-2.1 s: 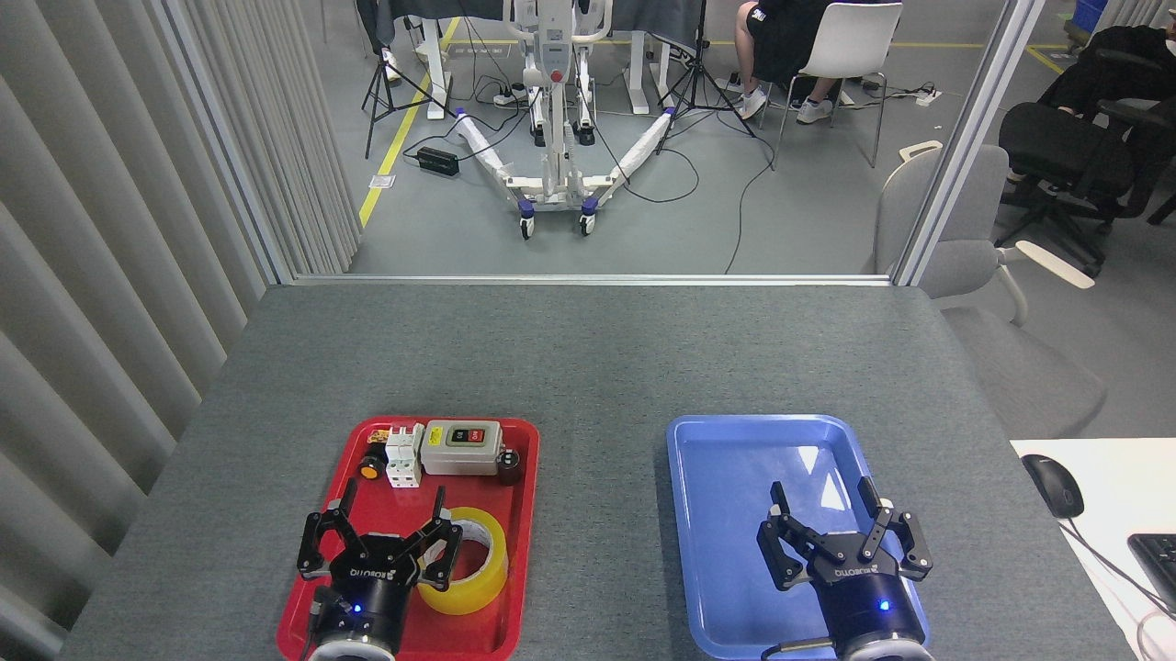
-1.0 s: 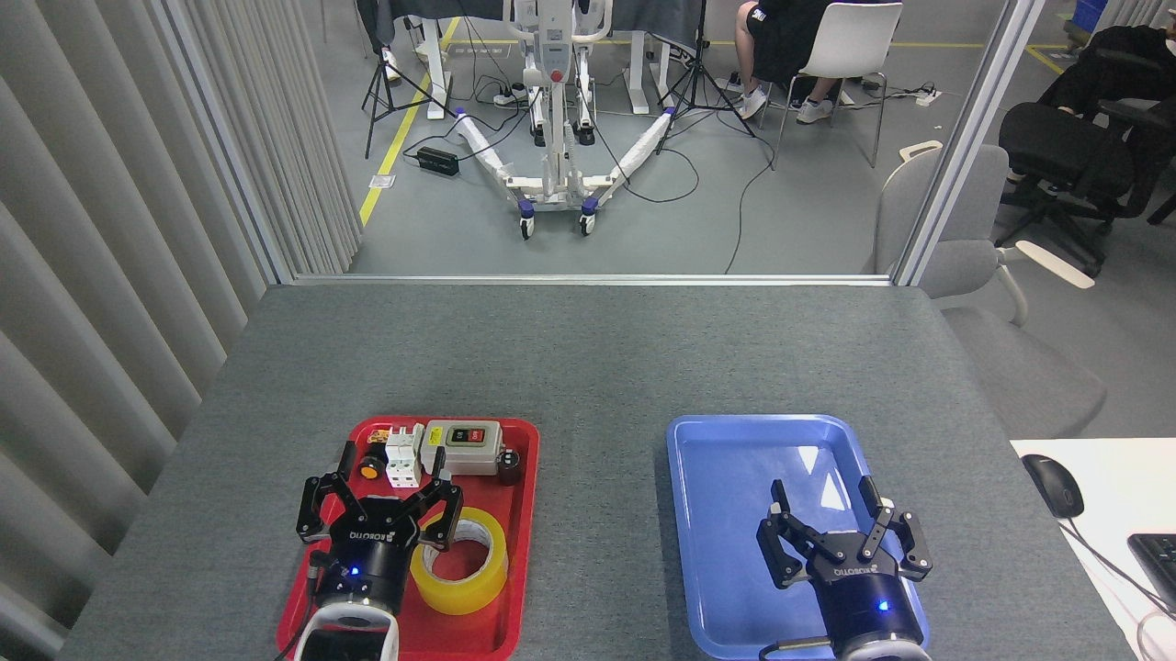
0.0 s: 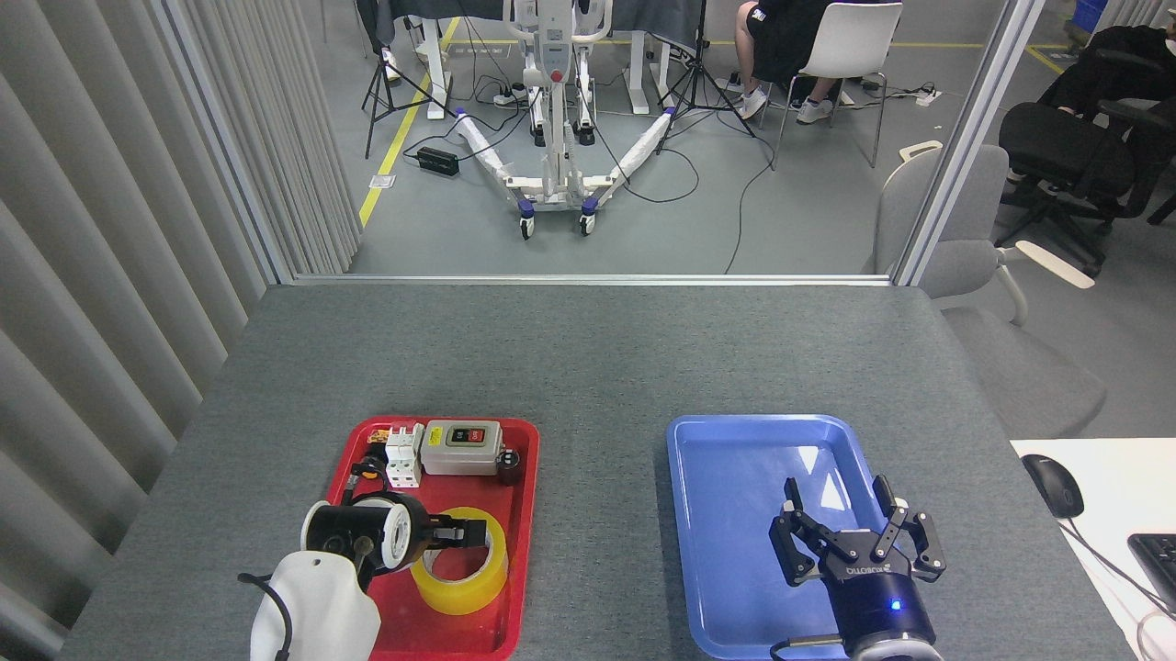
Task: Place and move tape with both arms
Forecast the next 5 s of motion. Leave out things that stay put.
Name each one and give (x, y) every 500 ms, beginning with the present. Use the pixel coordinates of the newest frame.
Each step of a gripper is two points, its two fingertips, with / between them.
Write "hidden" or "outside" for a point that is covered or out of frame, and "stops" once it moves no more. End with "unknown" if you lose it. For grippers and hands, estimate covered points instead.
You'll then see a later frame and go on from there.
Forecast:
yellow tape roll: (459, 560) (459, 560) (459, 560) (459, 560) (452, 560) (453, 549) (519, 522) (589, 538) (641, 591) (652, 605) (648, 604)
robot's left gripper: (393, 525)/(466, 526) (383, 538)/(456, 536) (380, 544)/(452, 543) (379, 554)/(450, 553) (394, 559)/(420, 559) (406, 551)/(406, 551) (503, 529)/(503, 529) (596, 566)/(596, 566) (666, 627)/(666, 627) (661, 622)/(661, 622) (658, 622)/(658, 622)
robot's right gripper: (876, 479)/(793, 482) (882, 479)/(799, 481) (883, 479)/(800, 481) (892, 481)/(809, 481) (893, 481)/(810, 483) (891, 481)/(808, 483) (891, 478)/(808, 481) (886, 470)/(806, 483) (916, 484)/(867, 523) (880, 572)/(844, 622) (779, 562)/(751, 625)

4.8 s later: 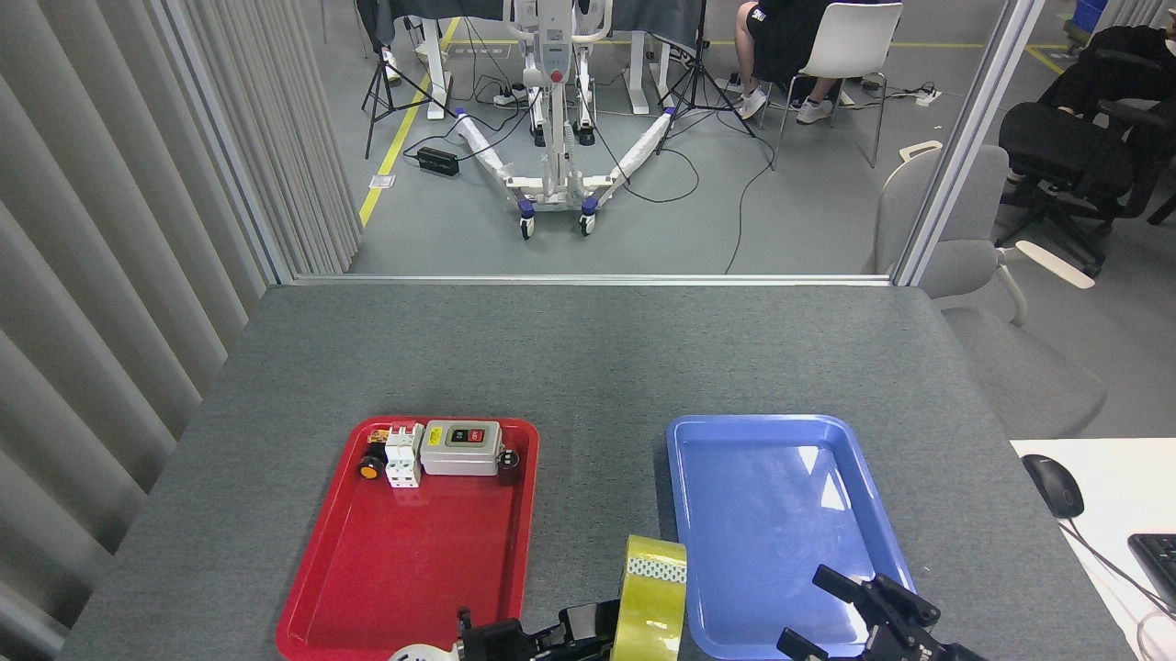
yellow tape roll: (650, 604) (643, 604) (632, 608) (618, 617) (610, 618) (606, 616) (603, 615) (599, 614) (593, 613) stops
robot's left gripper: (661, 622)/(661, 622) (654, 621)/(654, 621) (647, 626)/(647, 626) (640, 640)/(640, 640) (633, 640)/(633, 640) (629, 639)/(629, 639) (625, 636)/(625, 636) (623, 632)/(623, 632) (616, 631)/(616, 631) (598, 632)/(600, 620) (588, 618)/(588, 612)
robot's right gripper: (809, 571)/(779, 631) (734, 550)/(709, 617) (707, 540)/(679, 602) (673, 540)/(646, 607) (655, 530)/(627, 600) (614, 535)/(586, 596) (594, 537)/(569, 590) (589, 553)/(573, 588) stops

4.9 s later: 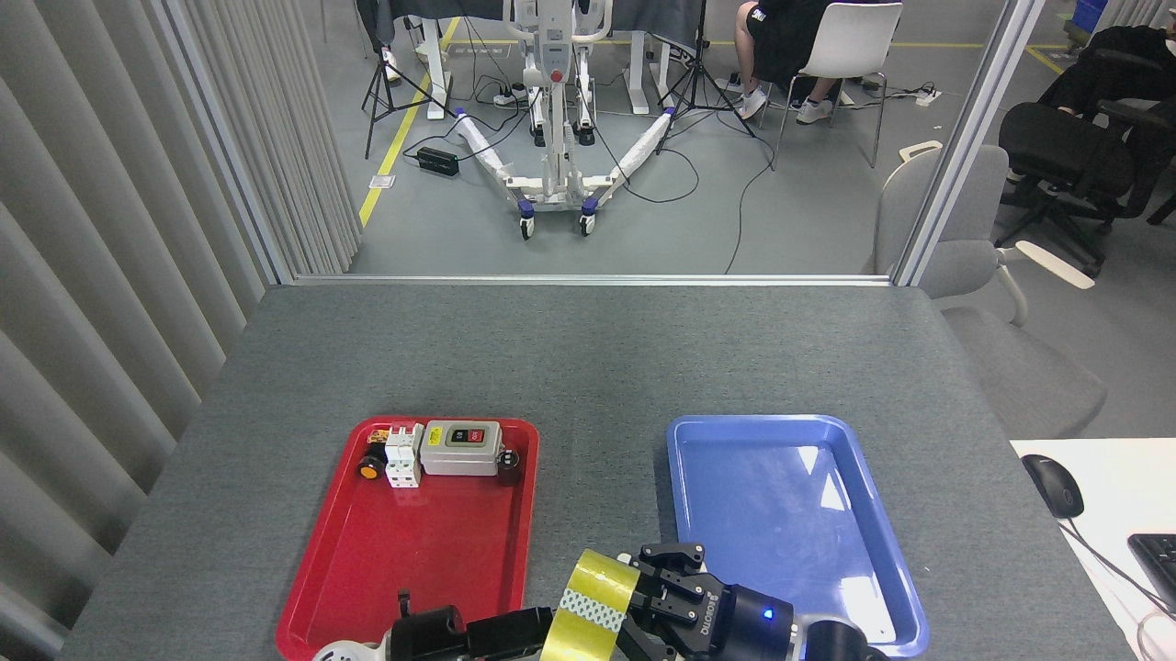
yellow tape roll: (588, 615) (588, 614) (616, 602) (758, 529) (790, 481) (791, 495) (794, 505) (785, 511) stops
robot's left gripper: (589, 616)/(589, 609) (581, 618)/(581, 612) (493, 553)/(513, 536) (367, 506)/(439, 487) (339, 471)/(418, 455) (334, 462)/(414, 454) (343, 460)/(422, 456) (350, 471)/(428, 468) (350, 477)/(428, 474) (353, 480)/(432, 484) (333, 479)/(412, 487)
robot's right gripper: (585, 561)/(575, 583) (585, 558)/(574, 580) (607, 549)/(596, 570) (780, 487)/(765, 495) (828, 456)/(810, 454) (826, 496)/(806, 493) (833, 516)/(811, 511) (828, 521)/(799, 514) (835, 513)/(792, 503) (893, 413)/(825, 410) (946, 426)/(871, 426)

